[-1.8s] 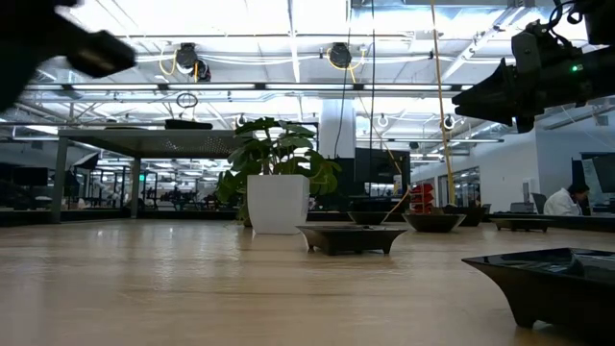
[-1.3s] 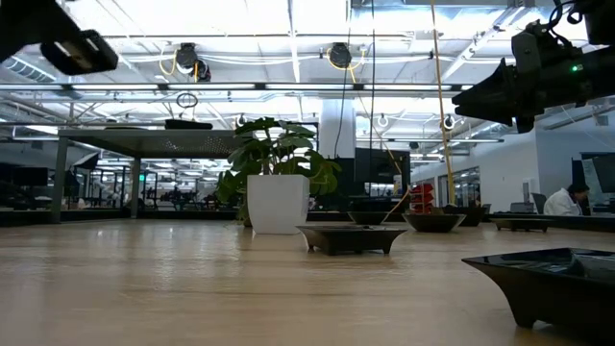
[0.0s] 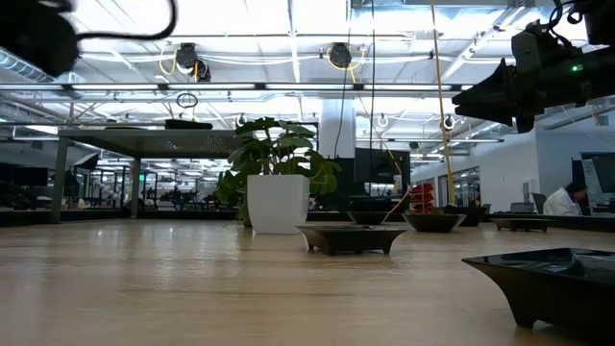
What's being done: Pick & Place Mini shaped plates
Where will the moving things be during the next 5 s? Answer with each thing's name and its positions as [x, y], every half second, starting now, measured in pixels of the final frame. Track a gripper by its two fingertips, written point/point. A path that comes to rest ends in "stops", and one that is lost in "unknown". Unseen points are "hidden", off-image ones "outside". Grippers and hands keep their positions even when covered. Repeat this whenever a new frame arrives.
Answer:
black square bowl: hidden hidden hidden hidden [6, 121] [193, 121] [243, 101] [201, 92] [139, 108] [111, 143] [103, 184]
robot's left gripper: outside outside outside outside outside [190, 135]/[190, 135] [243, 89]/[244, 89] [193, 75]/[194, 75] [144, 82]/[145, 82] [144, 85]/[148, 83] [94, 95]/[95, 84]

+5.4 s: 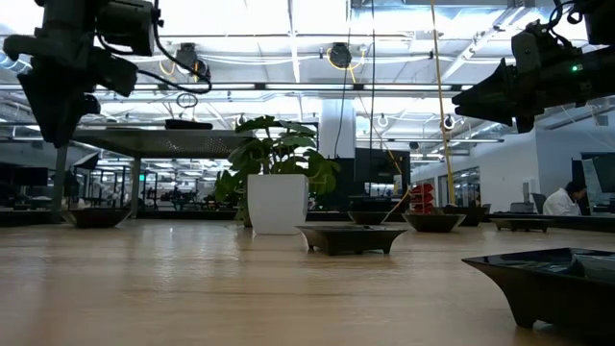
black square bowl: [96, 217] [96, 217] [96, 217] [97, 217] [98, 217] [122, 178] [147, 140] [168, 84] [153, 73] [138, 96] [138, 111]
robot's left gripper: [55, 147]/[45, 140] [75, 150]/[62, 145] [102, 188]/[105, 190] [99, 216]/[103, 224] [96, 229]/[102, 233] [124, 208]/[125, 208] [140, 148]/[140, 148] [176, 57]/[176, 57] [163, 63]/[164, 63] [148, 101]/[149, 101] [135, 112]/[134, 112]

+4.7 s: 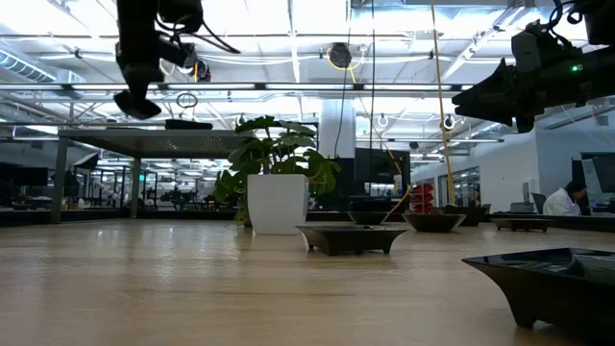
black square bowl: [137, 105] [139, 114] [141, 121] [138, 123] [130, 126] stops
robot's left gripper: [141, 106]/[141, 106] [133, 113]/[132, 113] [133, 116]/[132, 116] [132, 115]/[130, 116] [127, 111]/[118, 114] [130, 91]/[124, 95] [212, 62]/[216, 61] outside outside outside outside

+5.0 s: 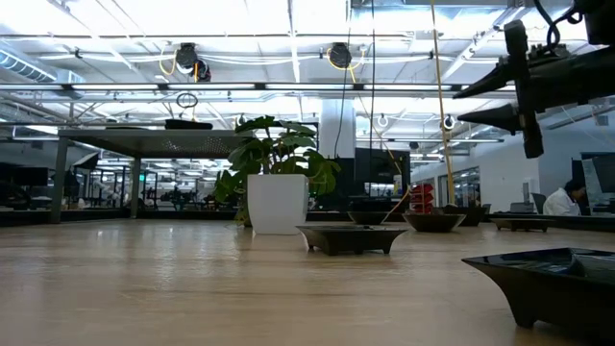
black square bowl: [433, 222] [433, 222] [433, 222] [433, 222] [433, 222] [433, 222] [428, 222] [418, 205] [384, 143] [273, 132] [199, 160]
robot's right gripper: [456, 96]/[461, 113] [457, 96]/[462, 112] [458, 50]/[461, 65] [432, 75]/[439, 81] [457, 179]/[472, 184] [450, 206]/[467, 210] [454, 221]/[463, 222] [420, 194]/[421, 194] [393, 137]/[393, 137] [300, 110]/[300, 110] [241, 183]/[241, 183]

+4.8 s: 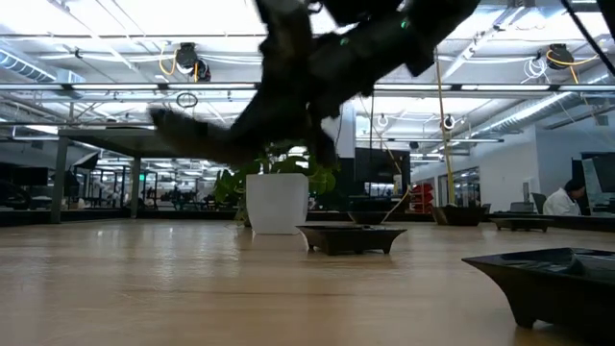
black square bowl: [200, 137] [197, 195] [189, 227] [187, 233] [187, 233] [187, 233] [198, 232] [214, 231] [215, 229] [216, 172] [241, 3]
robot's left gripper: outside outside outside [167, 10]/outside [136, 101]/[104, 95] [152, 167]/[116, 167] [150, 207]/[113, 211] [181, 225]/[149, 235] [181, 229]/[165, 234] [151, 163]/[150, 163] outside
robot's right gripper: [244, 142]/[244, 142] [240, 185]/[240, 186] [237, 142]/[247, 159] [346, 44]/[346, 59] [425, 4]/[424, 14] [447, 50]/[446, 60] [453, 63]/[451, 73] stops

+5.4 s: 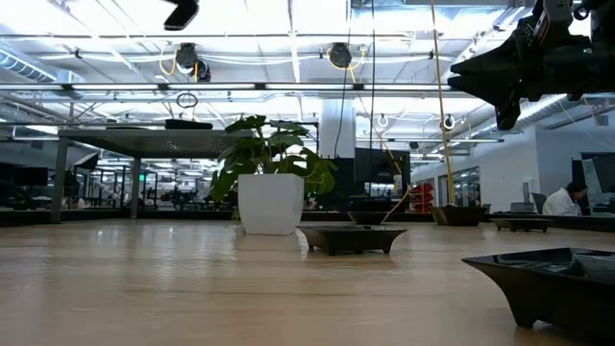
black square bowl: [181, 12] [151, 74] [134, 115] [135, 125] stops
robot's left gripper: [192, 6]/[192, 6] [158, 90]/[159, 90] [142, 116]/[142, 116] [141, 125]/[141, 126] [138, 122]/[136, 125] [137, 102]/[136, 110] [187, 68]/[190, 70] [259, 27]/[257, 18] [266, 18]/[263, 4] outside outside
robot's right gripper: [454, 67]/[452, 77] [454, 67]/[452, 76] [454, 67]/[452, 76] [454, 67]/[452, 76] [454, 67]/[452, 76] [454, 67]/[452, 76] [454, 67]/[452, 76] [454, 67]/[452, 76] [454, 67]/[452, 76] [454, 55]/[452, 66] [457, 38]/[454, 50]

